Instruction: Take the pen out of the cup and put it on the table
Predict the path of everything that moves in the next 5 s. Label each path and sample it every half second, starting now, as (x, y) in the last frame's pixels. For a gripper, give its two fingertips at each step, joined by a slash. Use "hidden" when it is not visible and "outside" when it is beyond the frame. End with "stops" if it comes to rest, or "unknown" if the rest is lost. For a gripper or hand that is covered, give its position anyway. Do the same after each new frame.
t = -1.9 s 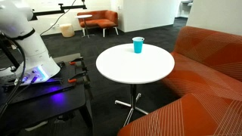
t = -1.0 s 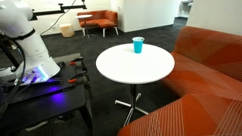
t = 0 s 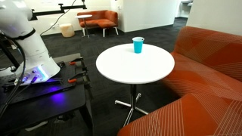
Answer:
gripper: outside outside/(125, 2) (124, 0)/(134, 4) outside/(138, 0) outside (125, 2)/(139, 3) (125, 10)/(138, 9) (127, 16)/(139, 16) (132, 21)/(141, 20) (132, 26)/(140, 26) (134, 31)/(140, 30)

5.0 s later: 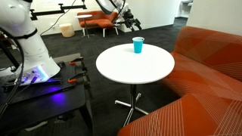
gripper: (134, 31)/(140, 30) (136, 32)/(142, 31) (135, 33)/(142, 31) (137, 34)/(141, 32) (137, 35)/(141, 34) (138, 38)/(141, 36) (138, 39)/(141, 38) (138, 39)/(141, 38) (139, 41)/(142, 40) stops

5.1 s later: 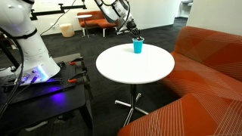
dark pen: (139, 45) (138, 45) (137, 43) (137, 39) (137, 36) (137, 32) (136, 29) (134, 26) (131, 30) (128, 34) (126, 38)
gripper: (140, 42)/(141, 41) (139, 41)/(140, 41) (138, 39)/(138, 39) (137, 36)/(138, 36) (137, 32)/(138, 32) (136, 28)/(137, 27) (135, 25)/(136, 25) (133, 21)/(134, 20) (133, 18)/(134, 17) (126, 31)/(127, 30) (125, 38)/(126, 38)

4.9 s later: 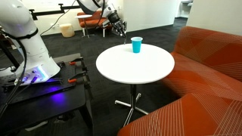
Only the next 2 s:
dark pen: (126, 37) (126, 42) (125, 49) (126, 57) (126, 57)
gripper: (125, 38)/(126, 37) (126, 42)/(127, 41) (123, 47)/(125, 46) (119, 46)/(125, 43) (115, 40)/(124, 35)

